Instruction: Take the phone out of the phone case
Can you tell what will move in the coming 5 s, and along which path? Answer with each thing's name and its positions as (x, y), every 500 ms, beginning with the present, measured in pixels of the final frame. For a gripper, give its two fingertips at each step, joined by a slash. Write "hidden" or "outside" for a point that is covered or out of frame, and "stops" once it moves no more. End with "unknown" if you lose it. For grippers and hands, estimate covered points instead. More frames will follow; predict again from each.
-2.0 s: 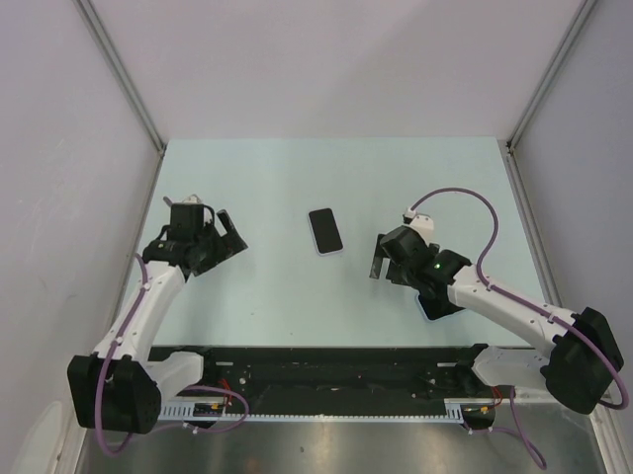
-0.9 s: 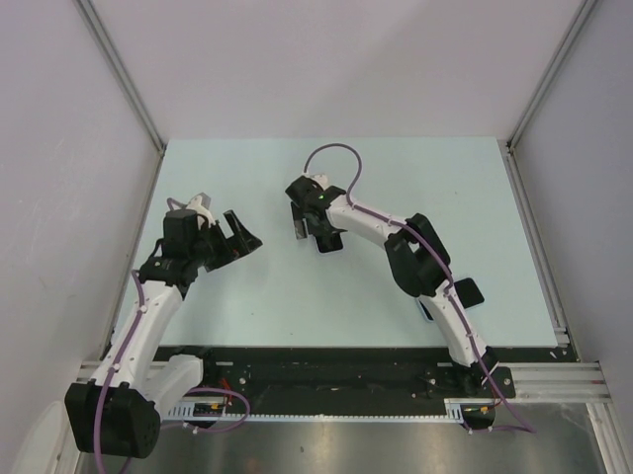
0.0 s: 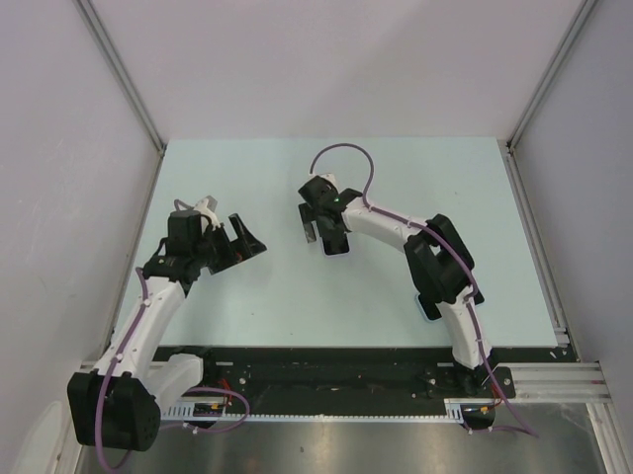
lavender phone: (332, 233) (331, 239) (330, 245) (326, 254) (319, 258) (312, 261) (310, 257) (315, 217) (313, 205) (309, 203) (303, 202)
lavender phone case: (332, 233) (331, 239) (330, 245) (326, 254) (319, 258) (312, 261) (310, 257) (315, 217) (313, 205) (309, 203) (303, 202)
robot's left gripper: (237, 259)/(263, 247) (241, 260)/(266, 248) (247, 267)/(273, 255) (280, 264)/(300, 247) (293, 273)/(308, 254) (305, 270)/(315, 260) (311, 260)/(312, 259) (323, 212)/(324, 210) (323, 200)/(323, 198) (319, 197)/(319, 195) (315, 198)/(315, 194)
robot's right gripper: (318, 237)/(348, 229) (321, 239)/(351, 232) (324, 243)/(348, 239) (315, 264)/(339, 260) (304, 270)/(327, 267) (295, 273)/(318, 271) (294, 271)/(320, 267) (334, 233)/(348, 236) (331, 231)/(335, 234) (325, 226)/(325, 226) (316, 228)/(316, 228)

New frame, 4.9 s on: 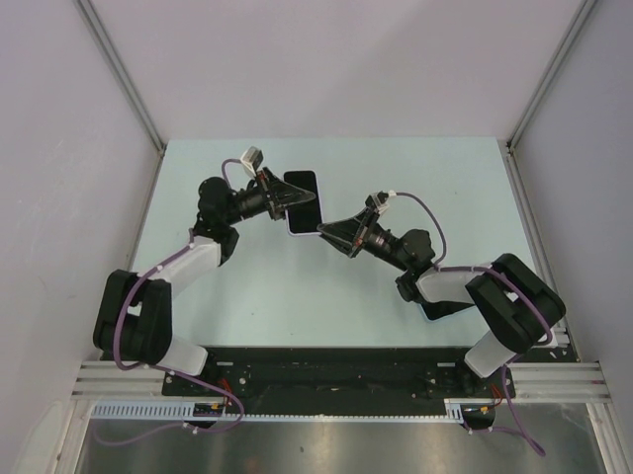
lavender phone: (303, 202) (304, 201) (306, 200) (309, 199) (311, 201) (313, 203) (315, 205) (318, 202) (319, 195) (315, 184) (307, 173)
lavender phone case: (303, 202) (304, 201) (306, 200) (309, 199) (311, 201) (313, 203) (315, 205) (318, 202) (319, 195) (315, 184) (307, 173)
robot's left gripper: (315, 198)/(315, 194) (316, 199)/(316, 198) (318, 184)/(316, 183) (322, 190)/(321, 188) (326, 195)/(325, 193) (331, 198)/(329, 196) (331, 198)/(330, 197) (334, 195)/(333, 193) (336, 189)/(335, 187) (332, 176)/(331, 175) (323, 162)/(322, 160)
robot's right gripper: (316, 228)/(316, 228) (320, 228)/(319, 228) (321, 219)/(320, 219) (325, 227)/(325, 226) (328, 233)/(328, 233) (331, 236)/(331, 236) (330, 237)/(330, 237) (334, 233)/(334, 233) (338, 226)/(338, 226) (332, 216)/(332, 216) (323, 202)/(323, 202)

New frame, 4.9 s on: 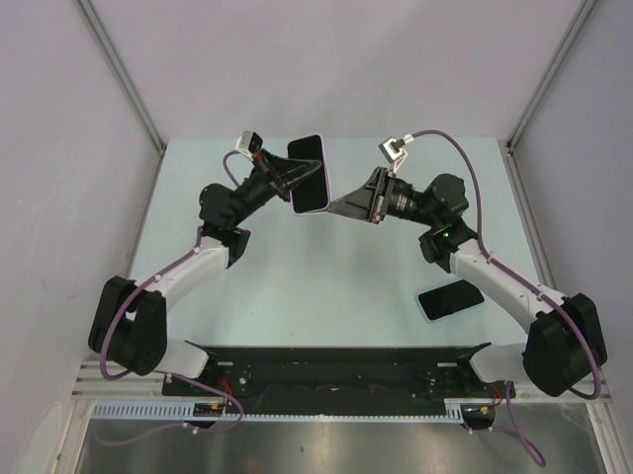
lavender phone: (309, 175) (300, 165) (307, 183) (332, 215) (347, 249) (352, 267) stops
lavender phone case: (309, 175) (300, 165) (308, 185) (342, 200) (353, 218) (350, 228) (380, 219) (408, 210) (419, 211) (429, 212) (429, 212)
robot's left gripper: (326, 166)/(324, 164) (315, 154)/(314, 152) (328, 188)/(328, 175) (331, 229)/(341, 218) (333, 237)/(337, 229) (323, 227)/(327, 215) (311, 235)/(320, 224) (296, 239)/(310, 228) (292, 241)/(307, 232) (293, 244)/(307, 236) (293, 249)/(307, 240)
robot's right gripper: (325, 207)/(325, 207) (310, 186)/(311, 187) (316, 200)/(317, 201) (337, 225)/(338, 226) (365, 229)/(367, 230) (361, 231)/(363, 232) (377, 229)/(379, 231) (431, 200)/(439, 210) (458, 203)/(481, 227) (453, 266)/(474, 294) (434, 285)/(454, 313)

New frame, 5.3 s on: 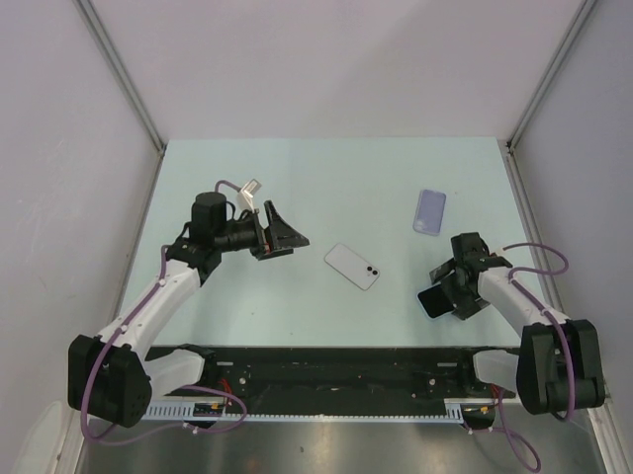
phone in light blue case: (449, 296) (447, 294) (442, 290) (414, 282) (395, 278) (395, 279) (395, 283) (391, 283) (390, 278) (381, 249) (372, 224)
robot's left gripper: (293, 249)/(307, 240) (293, 249)/(307, 241) (293, 253)/(307, 245) (304, 270)/(317, 258) (340, 258)/(356, 243) (360, 268)/(382, 258) (372, 281)/(393, 271) (385, 277)/(396, 271) (395, 268)/(397, 267) (393, 224)/(394, 222) (376, 211)/(376, 209)
robot's right gripper: (436, 285)/(455, 312) (434, 284)/(457, 307) (429, 283)/(454, 301) (393, 273)/(418, 287) (377, 277)/(400, 288) (385, 278)/(406, 287) (381, 281)/(403, 289) (376, 283)/(397, 290) (378, 277)/(400, 285) (375, 241)/(385, 251) (382, 232)/(383, 237)

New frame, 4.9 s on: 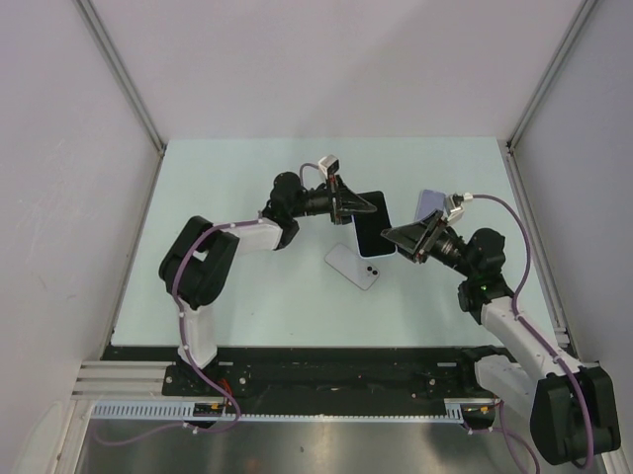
phone in light blue case: (373, 224) (369, 225) (364, 226) (365, 223) (366, 224) (363, 224) (347, 211) (338, 202) (337, 204) (331, 202) (318, 196)
robot's left gripper: (376, 210)/(376, 208) (372, 207)/(372, 205) (367, 212)/(366, 201) (376, 220)/(375, 212) (378, 221)/(377, 216) (371, 223)/(371, 220) (361, 215)/(360, 213) (347, 199)/(347, 196) (347, 201)/(347, 199) (343, 199)/(343, 197) (333, 189)/(333, 187)
robot's right gripper: (382, 232)/(383, 237) (377, 239)/(377, 240) (373, 241)/(373, 242) (375, 237)/(375, 237) (376, 237)/(377, 238) (381, 237)/(385, 246) (388, 235)/(390, 245) (369, 230)/(368, 238) (362, 226)/(361, 230) (353, 229)/(353, 229) (334, 225)/(334, 225)

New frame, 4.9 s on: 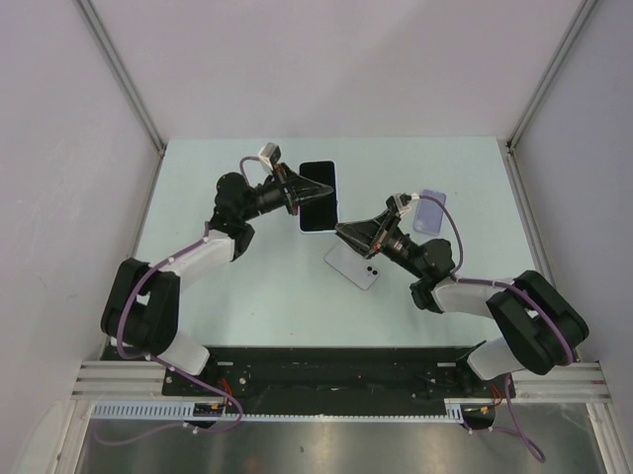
phone in light blue case: (318, 197) (315, 193) (305, 170) (297, 148) (296, 144) (295, 137) (293, 140) (291, 143) (291, 146) (308, 172) (319, 189)
robot's left gripper: (334, 191)/(333, 189) (330, 186)/(329, 184) (318, 160)/(318, 158) (311, 138)/(310, 136) (310, 131)/(309, 128) (309, 126)/(308, 123) (293, 110)/(292, 107) (303, 123)/(302, 121) (304, 136)/(302, 133) (326, 177)/(320, 155) (330, 209)/(335, 190)
robot's right gripper: (334, 226)/(334, 226) (334, 221)/(334, 221) (326, 196)/(326, 196) (321, 175)/(321, 175) (322, 171)/(322, 171) (319, 168)/(319, 168) (310, 150)/(310, 152) (297, 160)/(299, 162) (301, 170)/(302, 170) (320, 195)/(321, 196) (341, 201)/(343, 201)

